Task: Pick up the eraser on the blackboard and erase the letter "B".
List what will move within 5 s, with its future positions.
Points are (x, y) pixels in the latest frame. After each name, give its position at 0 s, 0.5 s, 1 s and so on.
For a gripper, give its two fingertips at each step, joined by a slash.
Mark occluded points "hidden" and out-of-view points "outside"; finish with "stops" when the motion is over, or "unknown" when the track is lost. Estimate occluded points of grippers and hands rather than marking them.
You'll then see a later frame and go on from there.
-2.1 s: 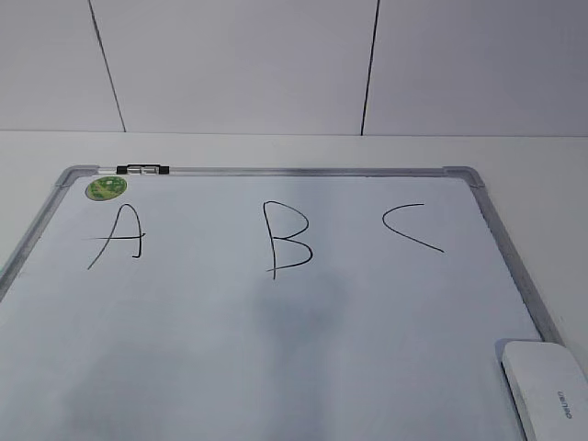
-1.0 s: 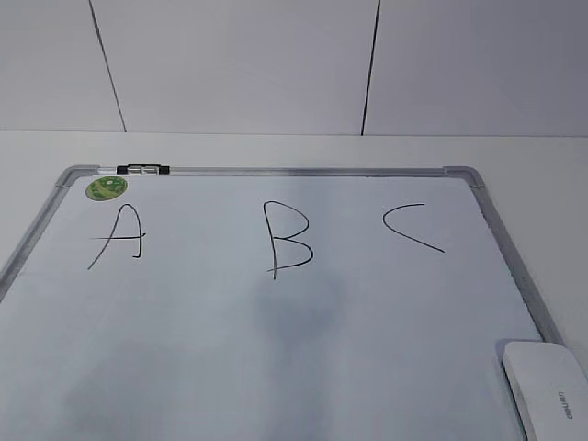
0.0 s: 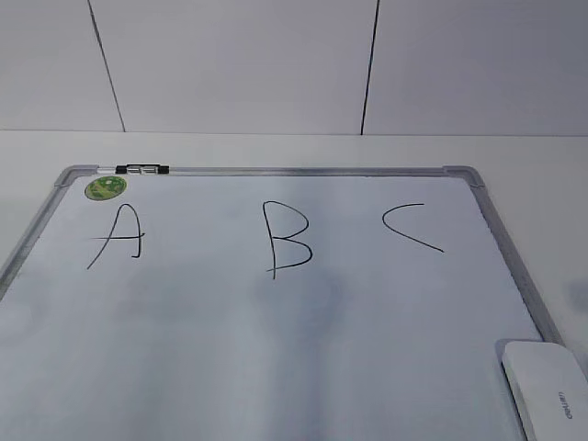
robot's left gripper: outside outside outside outside/(18, 250) outside/(20, 259) (3, 256)/(25, 258) (6, 262)/(27, 264) (14, 263)/(21, 264) stops

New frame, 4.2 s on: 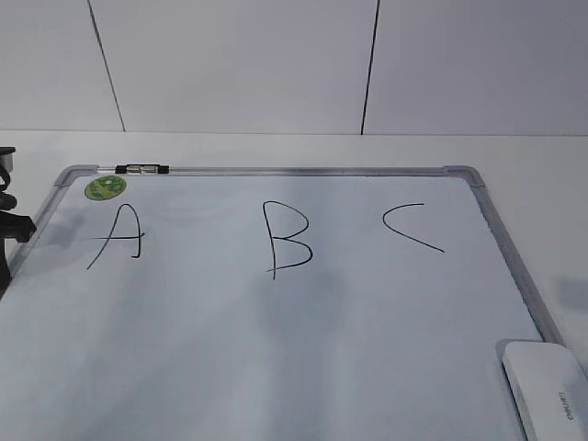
white rectangular eraser: (559, 411) (559, 411) (559, 411) (559, 411) (559, 411) (559, 411) (560, 412) (561, 414) (562, 411) (565, 381) (531, 298)
robot's right gripper: outside outside outside (566, 416)/outside (546, 429)/outside (530, 405)/outside (525, 428)/outside (529, 437)/outside (529, 437)/(586, 434) (535, 408)/outside (498, 288)/(560, 290)

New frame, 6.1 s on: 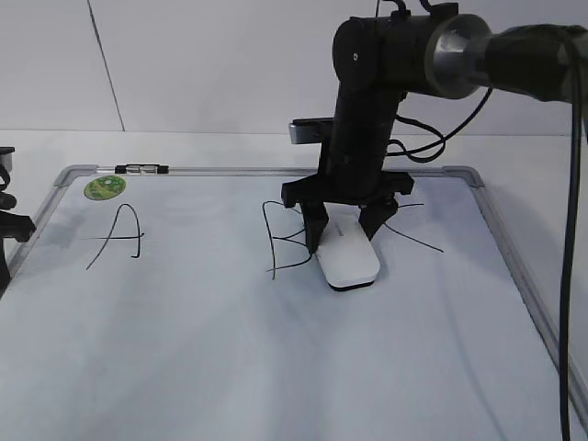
white rectangular eraser: (344, 250) (257, 280) (276, 258) (310, 228) (307, 220) (265, 236) (305, 210) (240, 240) (255, 230) (289, 213) (327, 182)
robot's right gripper: (312, 249)/(355, 243) (227, 278)/(271, 261) (224, 265)/(267, 249) (304, 214)/(343, 208) (277, 226)/(316, 216) (238, 240)/(277, 223) (290, 208)/(328, 200) (207, 247)/(248, 233) (211, 241)/(253, 230) (265, 209)/(304, 204) (286, 172)/(330, 166)

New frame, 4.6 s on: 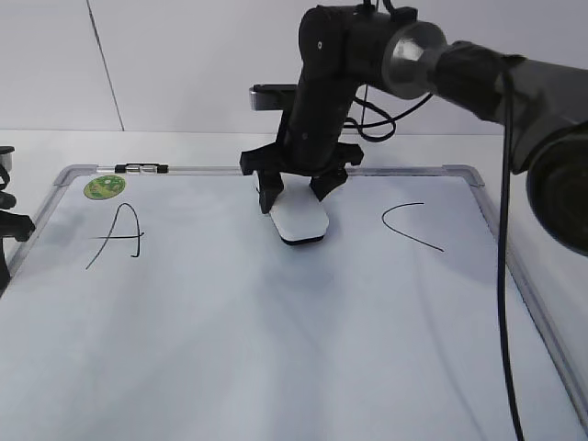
white rectangular eraser: (294, 210) (332, 178) (448, 199) (516, 239) (501, 259) (496, 264) stops
robot's right gripper: (266, 207)/(306, 202) (296, 172)/(340, 165) (403, 190)/(454, 186) (482, 242)/(533, 243) (471, 259)/(517, 260) (466, 266)/(511, 268) (468, 265)/(513, 267) (468, 265)/(513, 267) (463, 264)/(517, 267) (468, 244)/(525, 247) (475, 197)/(525, 200)

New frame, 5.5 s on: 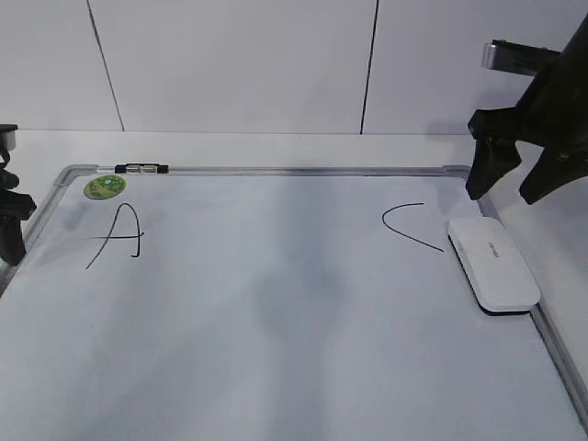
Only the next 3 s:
robot's left gripper: (5, 240)/(36, 242) outside/(9, 176) outside outside stops
robot's right gripper: (475, 198)/(524, 201) (500, 169)/(554, 175) outside outside outside stops

